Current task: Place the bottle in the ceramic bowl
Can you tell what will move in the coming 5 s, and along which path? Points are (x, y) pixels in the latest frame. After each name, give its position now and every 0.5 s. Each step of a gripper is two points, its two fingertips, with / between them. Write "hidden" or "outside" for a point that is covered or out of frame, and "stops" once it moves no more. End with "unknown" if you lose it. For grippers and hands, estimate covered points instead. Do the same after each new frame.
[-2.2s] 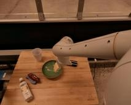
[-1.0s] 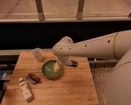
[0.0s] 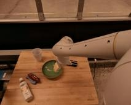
robot's right gripper: (56, 71)/(69, 64) (49, 73)/(62, 65) (35, 77)/(49, 69) (28, 80)/(42, 71) (29, 81)/(43, 73) (26, 86)/(40, 77) (20, 92)/(34, 81) (18, 95)/(32, 84) (17, 96)/(31, 84) (16, 98)/(30, 86) (16, 100)/(30, 88)

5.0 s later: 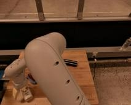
white plastic bottle: (26, 90) (23, 92) (22, 93) (22, 90) (23, 87) (29, 79) (37, 72) (43, 70) (46, 68) (46, 66) (47, 66)
robot's right gripper: (16, 100)/(30, 88) (18, 99)/(28, 91) (22, 96)/(24, 94) (23, 95)/(24, 95) (24, 91)/(25, 90) (29, 81)/(29, 80) (39, 74)/(39, 73) (45, 73)/(46, 73) (48, 72)/(49, 71) (47, 68)/(48, 67) (48, 69)/(49, 69)

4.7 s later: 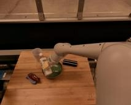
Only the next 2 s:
white plastic bottle: (45, 65) (48, 67) (48, 67) (49, 68) (49, 68)
robot's right gripper: (46, 68)/(47, 68) (49, 69)/(49, 69) (48, 70)/(51, 69) (45, 71)/(54, 68) (44, 71)/(55, 67)

